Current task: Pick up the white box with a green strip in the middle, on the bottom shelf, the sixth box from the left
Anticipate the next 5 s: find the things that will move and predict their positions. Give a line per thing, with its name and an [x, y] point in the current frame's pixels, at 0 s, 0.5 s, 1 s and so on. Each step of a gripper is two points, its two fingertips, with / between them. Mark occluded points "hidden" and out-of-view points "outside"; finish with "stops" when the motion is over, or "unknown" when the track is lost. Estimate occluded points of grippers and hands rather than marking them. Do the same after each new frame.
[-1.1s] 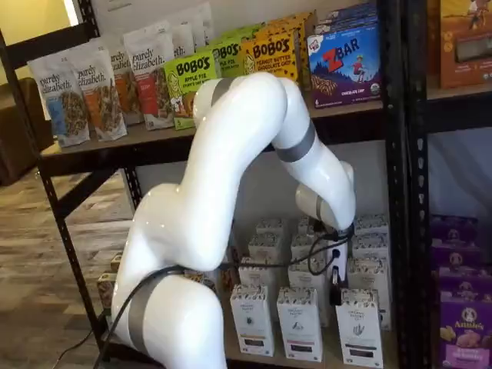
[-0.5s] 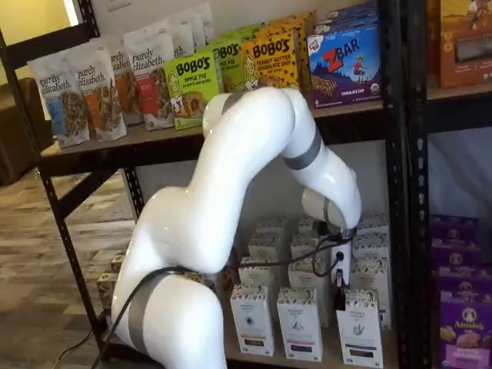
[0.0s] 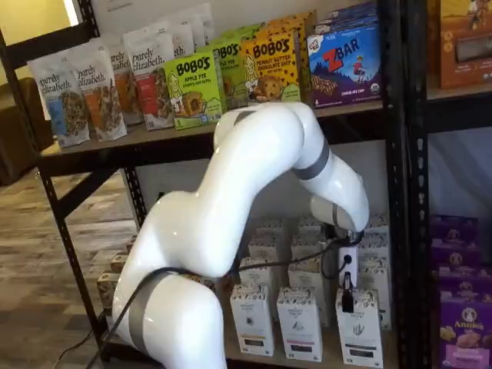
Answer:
white box with green strip: [360, 328] [360, 328] [360, 328] [360, 328] [360, 328] [359, 329] [358, 330] [351, 332] [332, 334] [316, 325] [300, 317]
gripper: [348, 308]/[349, 286] [354, 314]/[355, 293] [356, 317]/[357, 296] [356, 318]/[357, 296] [354, 321]/[355, 301] [354, 321]/[355, 304] [353, 320]/[354, 306] [348, 320]/[348, 307] [327, 322]/[328, 308] [306, 316]/[308, 301] [294, 302]/[297, 288]

